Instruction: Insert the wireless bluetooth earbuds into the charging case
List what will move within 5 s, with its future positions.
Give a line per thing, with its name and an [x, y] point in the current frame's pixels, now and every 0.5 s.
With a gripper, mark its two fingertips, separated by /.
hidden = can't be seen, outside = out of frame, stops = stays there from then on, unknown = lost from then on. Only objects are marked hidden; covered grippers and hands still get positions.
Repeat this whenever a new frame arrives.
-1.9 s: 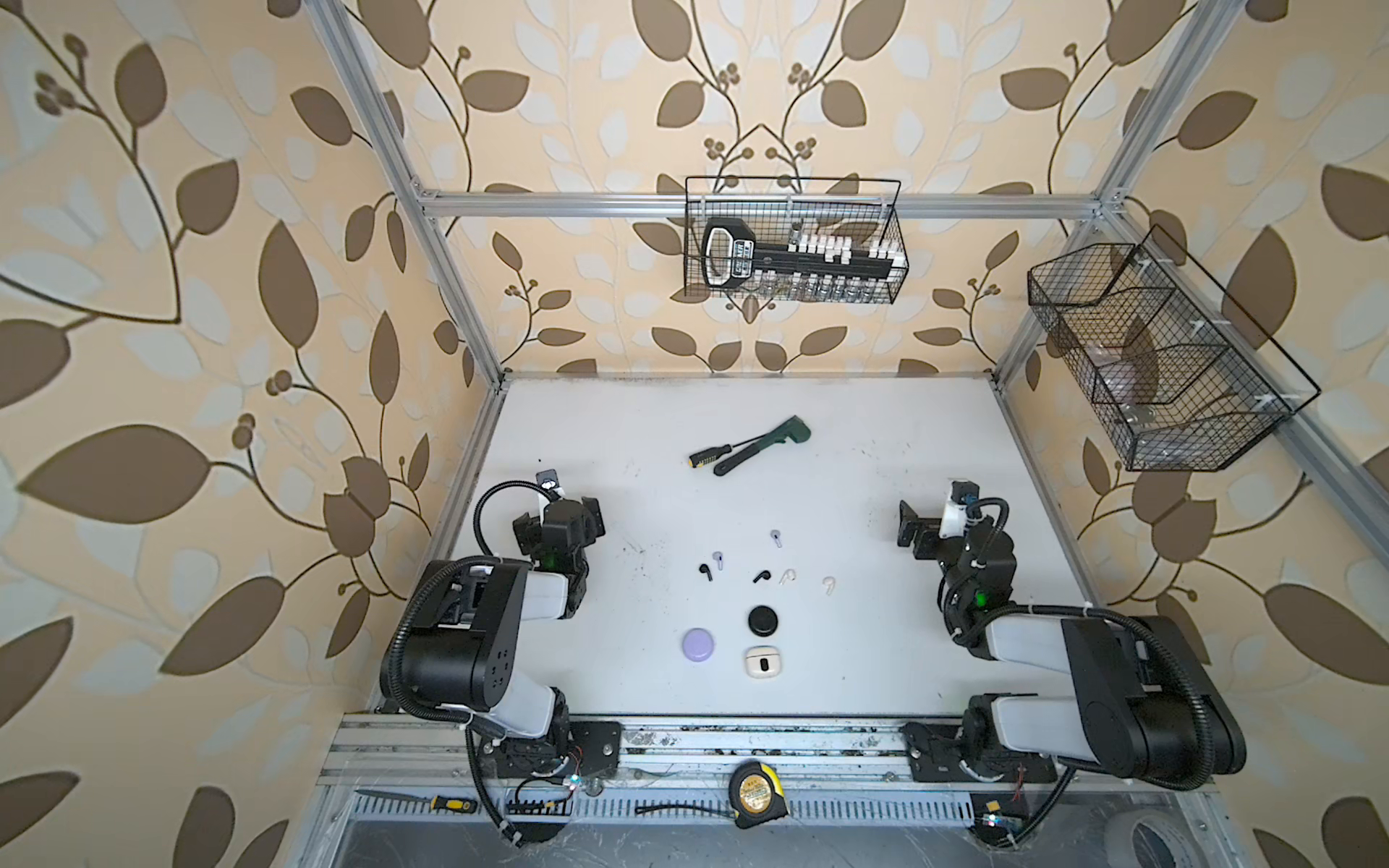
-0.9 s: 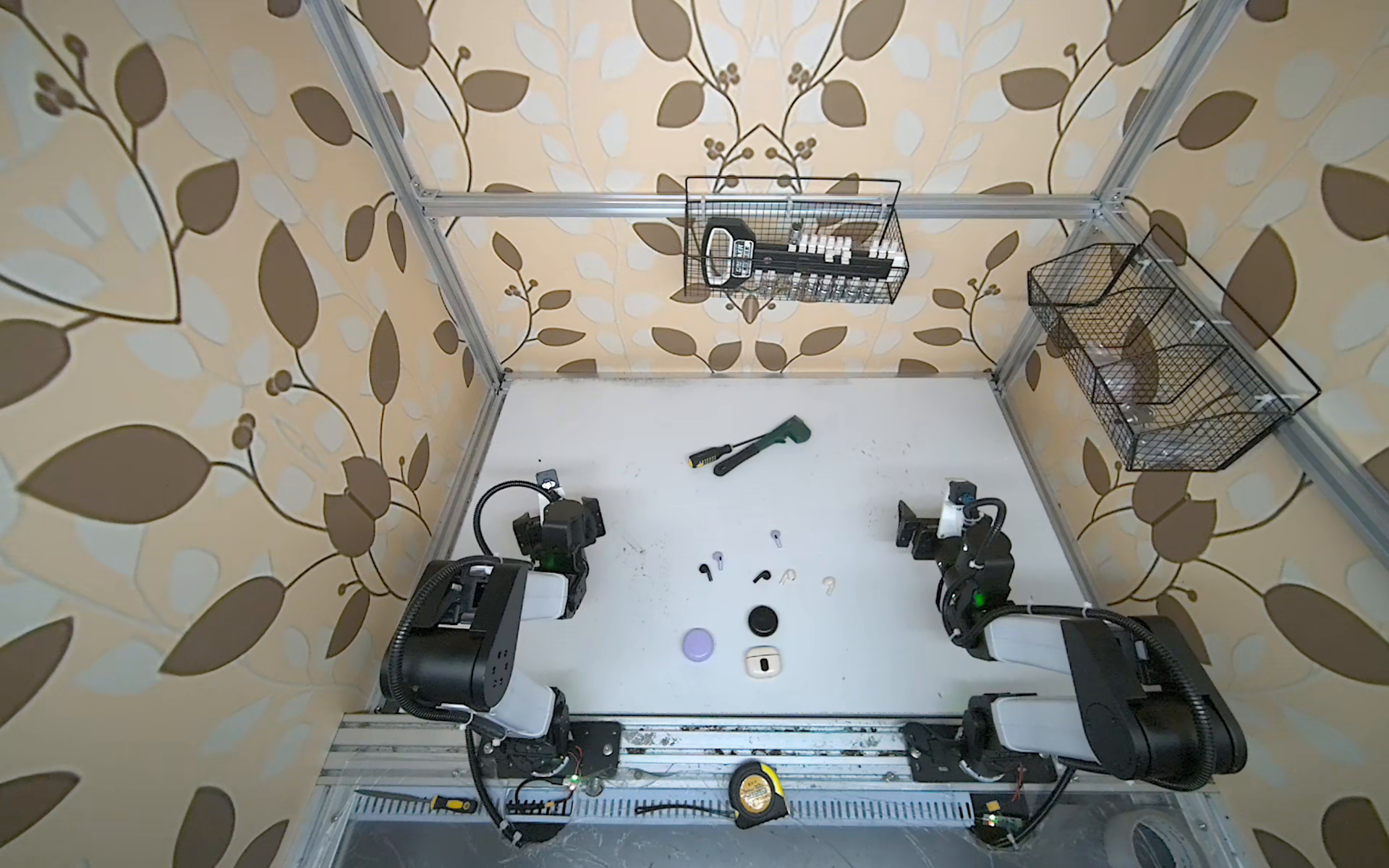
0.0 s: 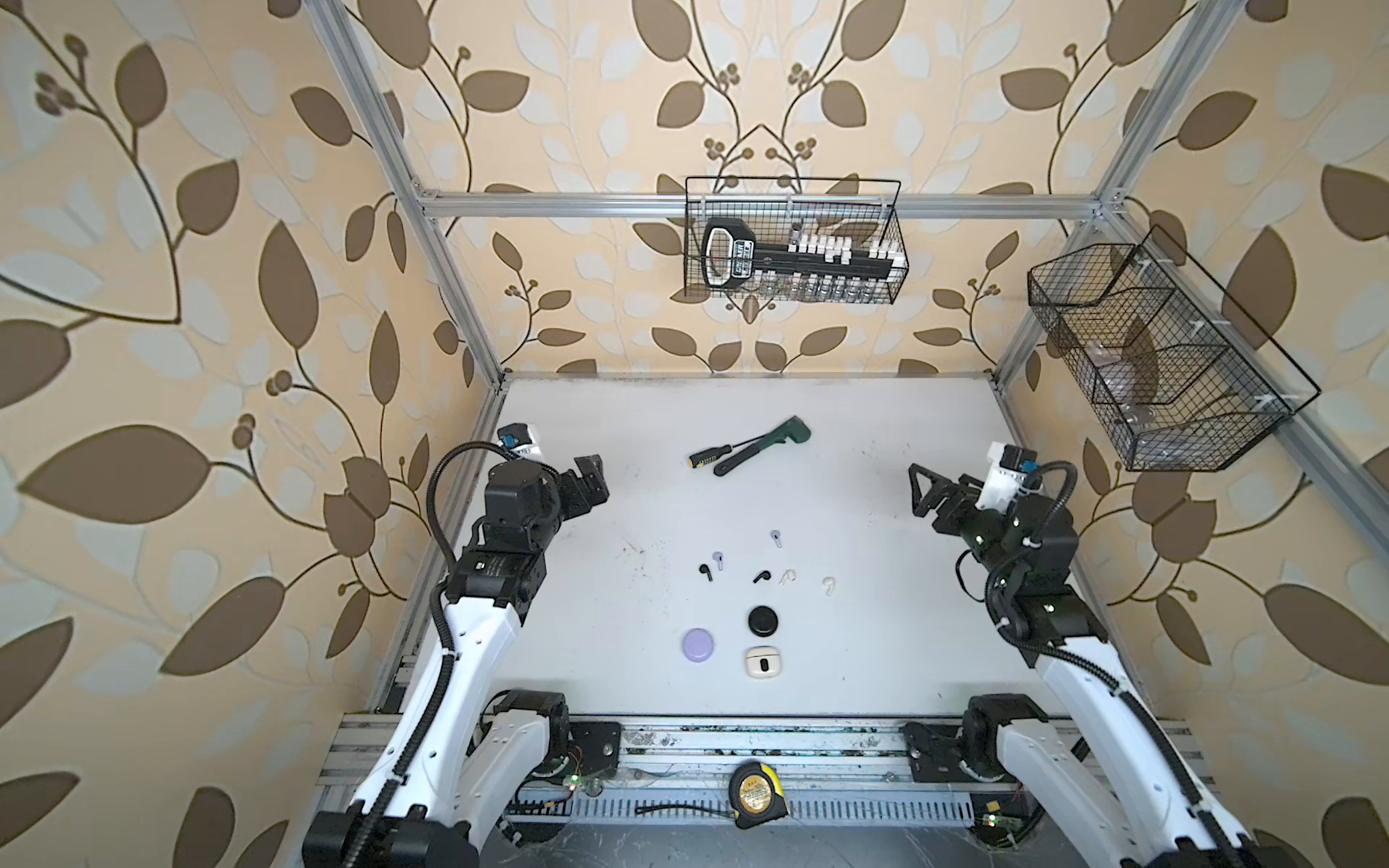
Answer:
robot's left gripper: [543, 477]/[597, 458] [555, 547]/[598, 514] [582, 567]/[622, 533] [600, 598]/[640, 570] [565, 523]/[610, 496] [576, 558]/[622, 536] stops
robot's right gripper: [912, 466]/[959, 476] [897, 514]/[937, 532] [796, 580]/[846, 571] [763, 622]/[810, 606] [746, 601]/[784, 586] [743, 663]/[775, 632] [740, 680]/[771, 645] [743, 693]/[771, 660] stops

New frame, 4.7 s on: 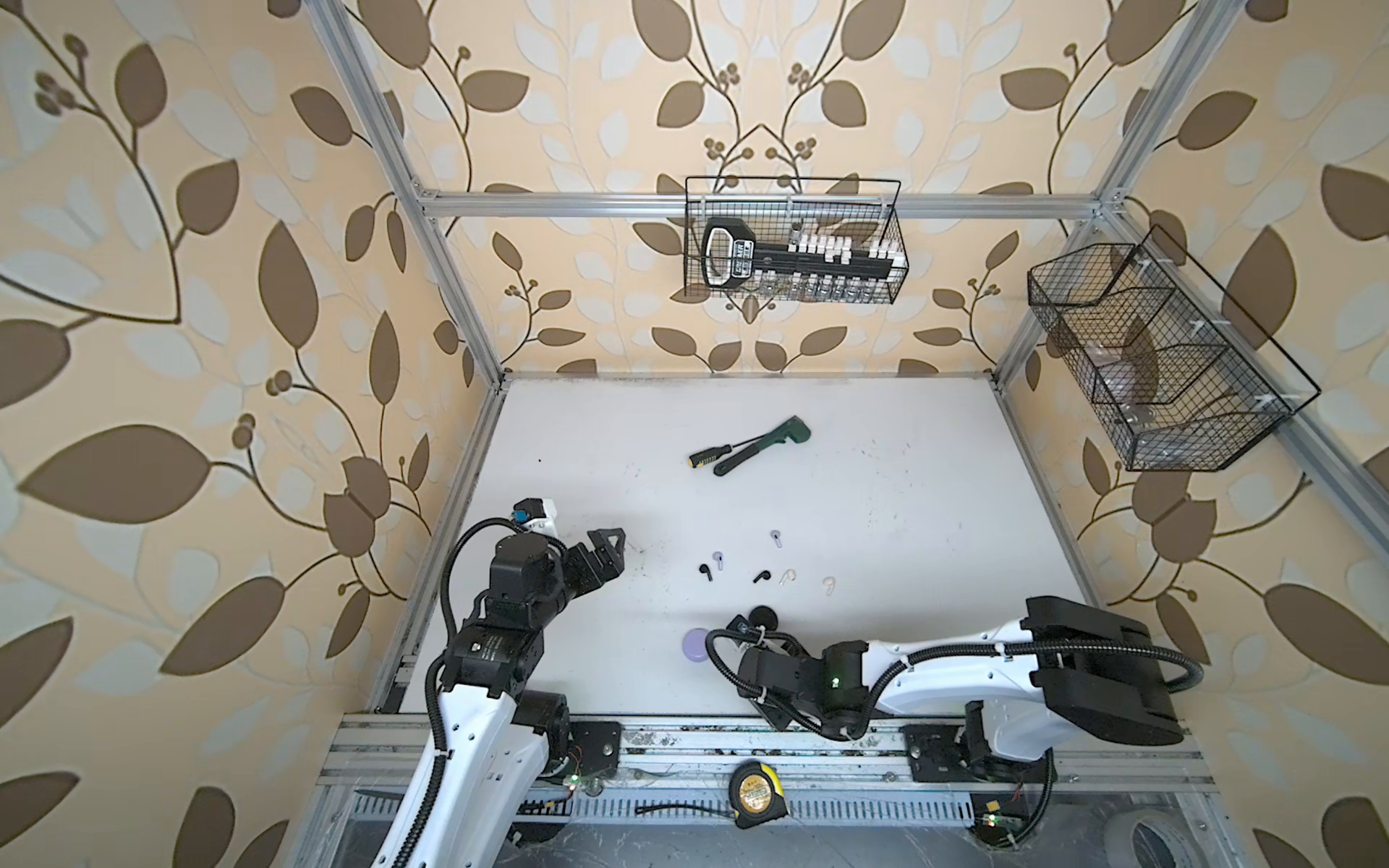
cream charging case: hidden hidden [731, 597] [757, 531] [774, 535] [765, 542] [749, 543] [734, 545] stops
robot's left gripper: [576, 554]/[622, 534] [572, 554]/[619, 533] [576, 529]/[622, 505] [595, 499]/[637, 487] [645, 502]/[675, 508] [694, 529]/[715, 555] [716, 543]/[734, 571] [720, 545]/[740, 570] [724, 547]/[738, 567] [728, 549]/[736, 560] [721, 540]/[729, 550]
robot's right gripper: [752, 692]/[774, 666] [752, 687]/[769, 666] [729, 625]/[751, 608] [754, 534]/[775, 516] [767, 557]/[786, 533] [758, 548]/[776, 524] [746, 550]/[763, 525] [729, 559]/[744, 534] [721, 563]/[736, 537] [717, 563]/[731, 537] [732, 566]/[763, 521]

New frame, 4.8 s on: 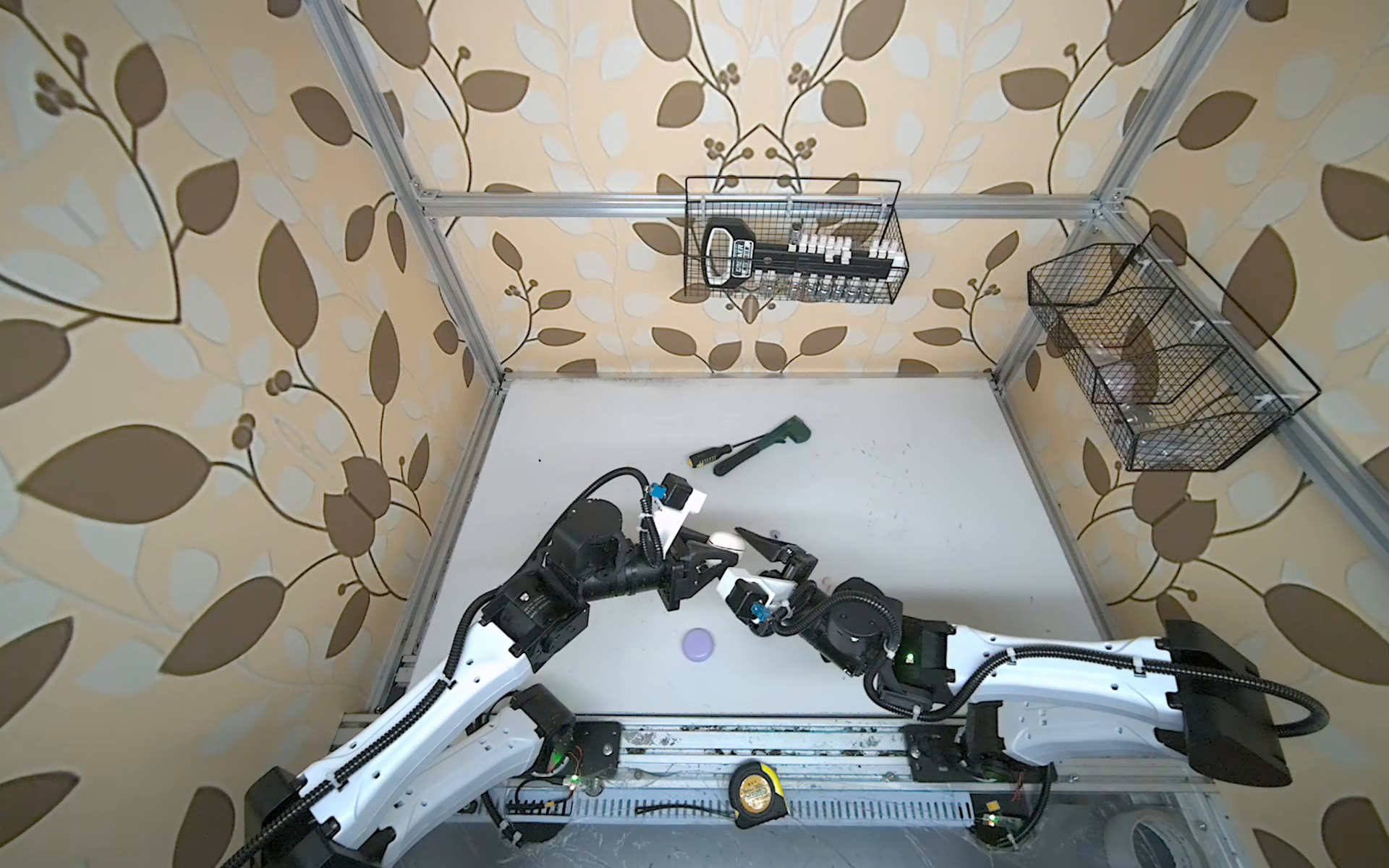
cream charging case: [725, 542] [722, 550] [719, 557] [716, 564] [721, 574] [725, 584] stops
robot's left gripper: [728, 547]/[735, 557] [713, 551]/[721, 562] [720, 558]/[726, 572] [721, 561]/[727, 576] [731, 576]/[735, 591] [733, 583]/[736, 600] [734, 590]/[736, 607] stops
robot's right gripper: [715, 567]/[735, 532] [793, 529]/[834, 490] [808, 521]/[840, 494] [809, 515]/[842, 495] [787, 528]/[816, 507] [769, 565]/[790, 534] [750, 611]/[766, 568] [744, 611]/[758, 573] [738, 608]/[752, 570] [733, 603]/[747, 569] [742, 579]/[758, 551]

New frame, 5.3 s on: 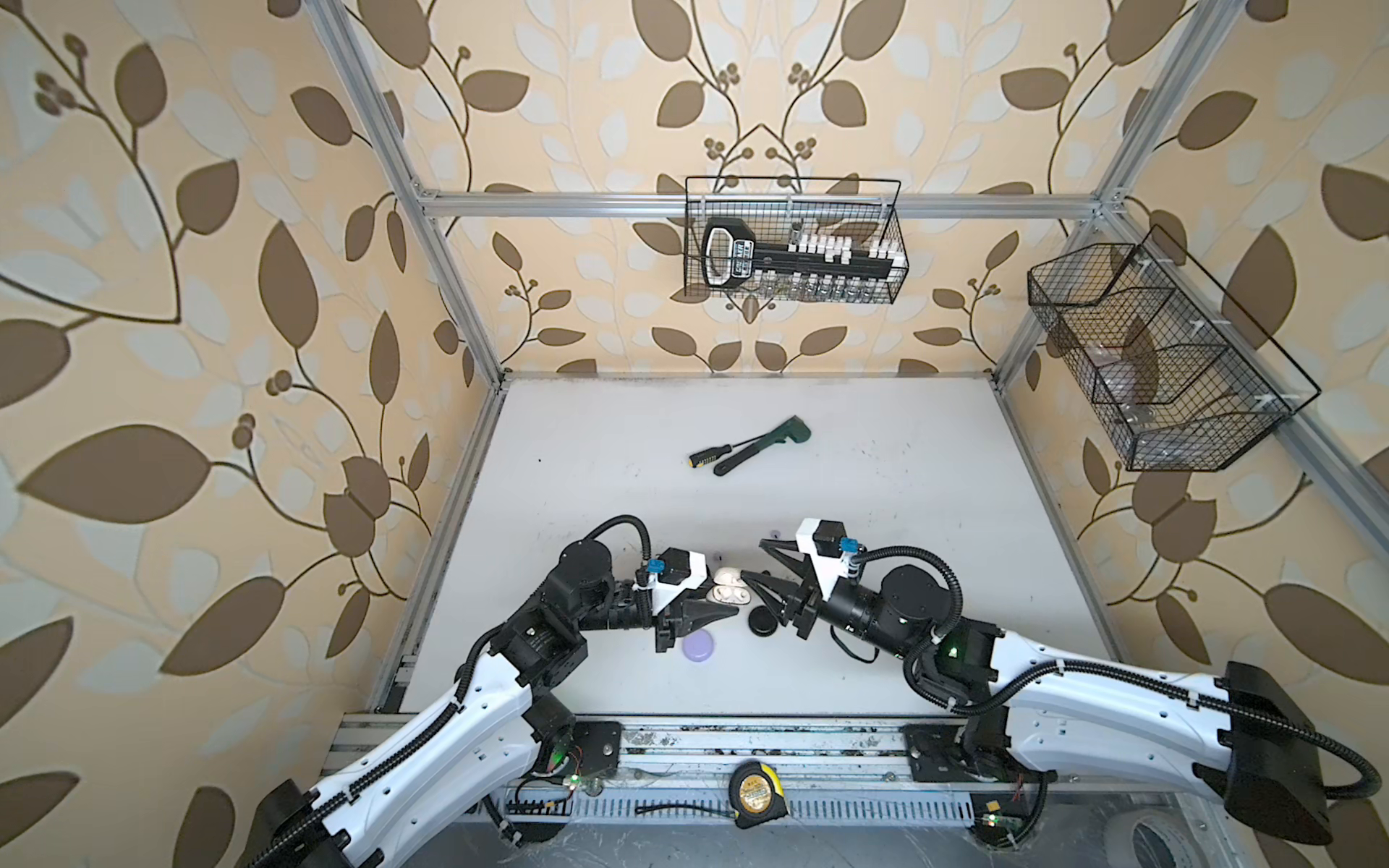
cream charging case: [729, 588] [729, 580] [725, 534] [731, 534] [738, 566] [740, 577] [740, 579] [740, 575] [743, 557] [743, 531] [729, 510]
robot's left gripper: [735, 593]/[737, 610] [736, 594]/[737, 611] [730, 535]/[737, 547] [736, 531]/[743, 544] [743, 565]/[747, 580] [746, 577]/[748, 593] [747, 585]/[749, 601] [748, 580]/[750, 595] [753, 567]/[756, 581] [750, 538]/[753, 549] [736, 516]/[739, 524]
robot's right gripper: [743, 572]/[761, 545] [797, 515]/[823, 500] [825, 529]/[865, 525] [796, 561]/[827, 552] [760, 596]/[781, 568] [753, 590]/[772, 566] [758, 575]/[773, 557] [755, 567]/[773, 550] [755, 545]/[782, 527] [824, 490]/[854, 487] [798, 539]/[828, 537]

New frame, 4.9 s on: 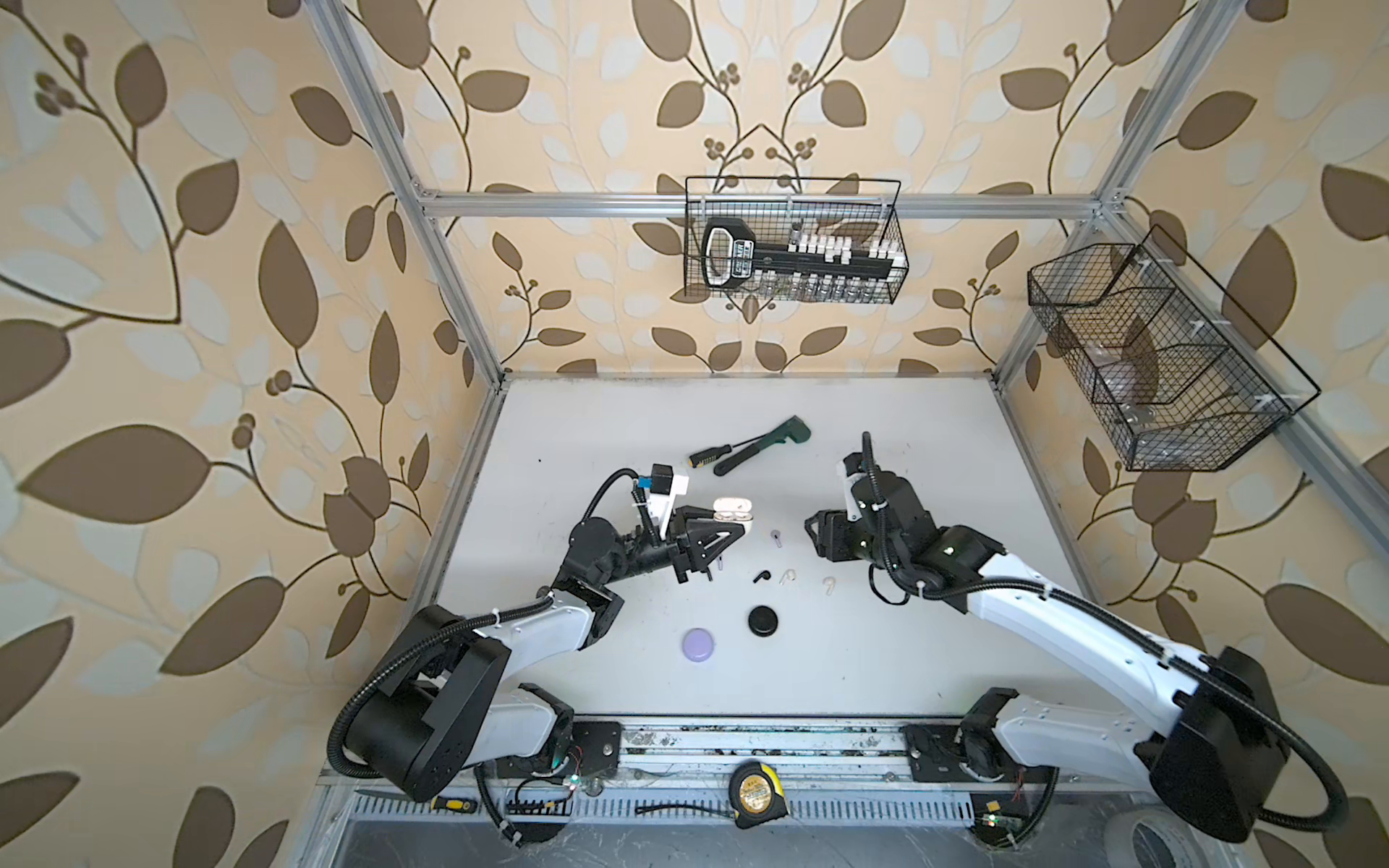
cream charging case: [731, 512] [723, 503] [721, 503] [721, 503] [721, 503] [721, 503] [721, 503] [721, 518] [738, 533] [760, 533] [768, 527]
cream earbud: [788, 575] hidden hidden hidden hidden hidden hidden hidden hidden [803, 532] [790, 522]
robot's left gripper: [740, 520]/[743, 528] [731, 511]/[734, 519] [729, 510]/[732, 518] [729, 510]/[732, 518] [729, 510]/[732, 518] [728, 510]/[731, 518] [728, 510]/[731, 518] [727, 525]/[732, 534] [736, 543]/[740, 553] [768, 543]/[772, 553] [773, 535]/[776, 545]
robot's right gripper: [808, 524]/[839, 522] [780, 566]/[811, 561] [776, 578]/[806, 570] [785, 579]/[811, 572] [785, 577]/[805, 573] [785, 574]/[798, 571] [785, 575]/[796, 573] [793, 582]/[803, 581] [802, 547]/[813, 548] [805, 538]/[816, 539] [792, 522]/[803, 522]

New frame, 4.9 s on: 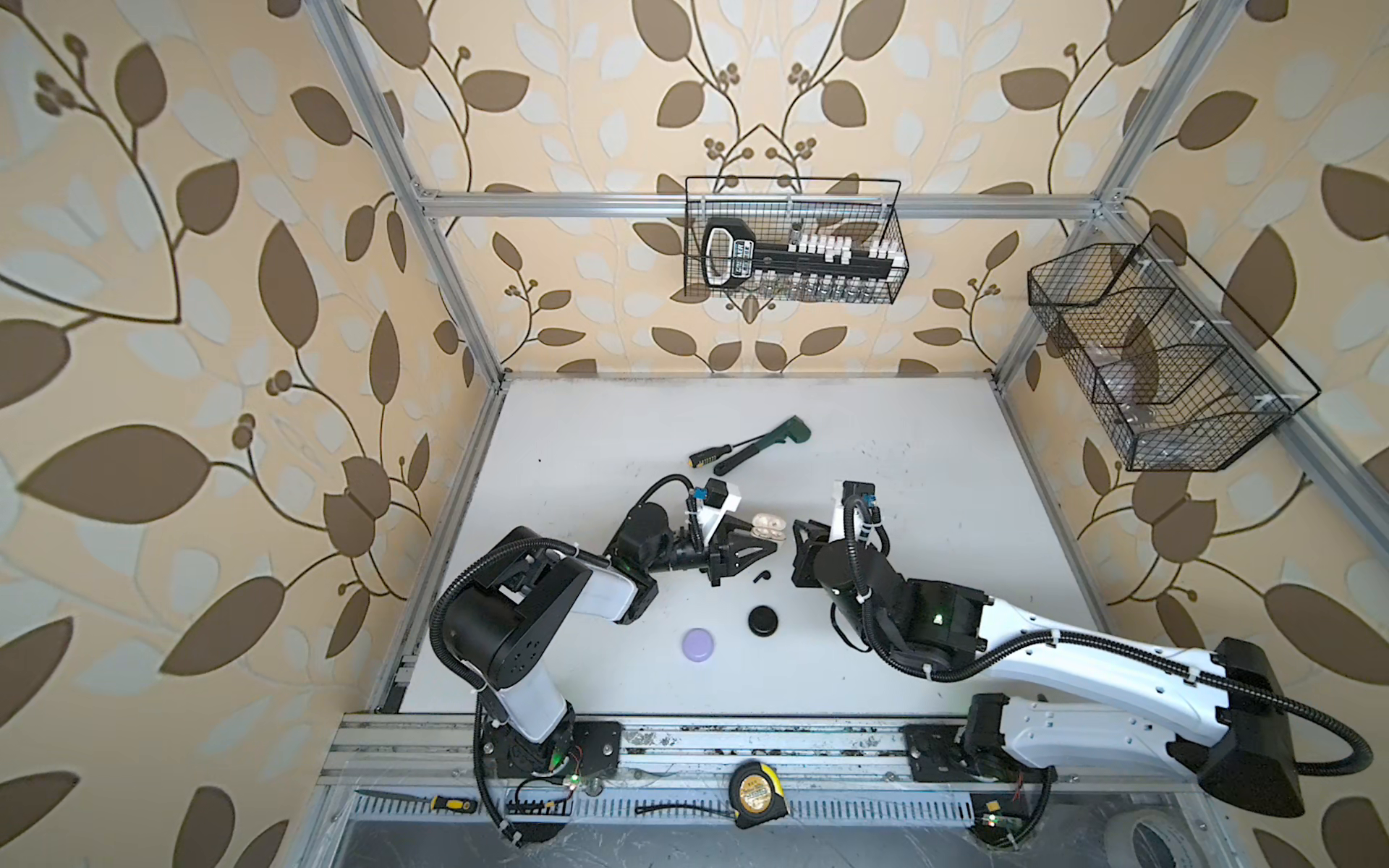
cream earbud: [792, 523] [784, 518] [775, 512] hidden hidden hidden hidden hidden hidden [760, 527] [761, 536]
robot's right gripper: [796, 525]/[808, 525] [782, 515]/[794, 515] [778, 511]/[790, 511] [771, 510]/[783, 511] [770, 509]/[780, 510] [767, 508]/[777, 509] [764, 511]/[773, 512] [758, 518]/[769, 518] [744, 522]/[771, 522] [779, 526]/[809, 524] [761, 551]/[777, 547]

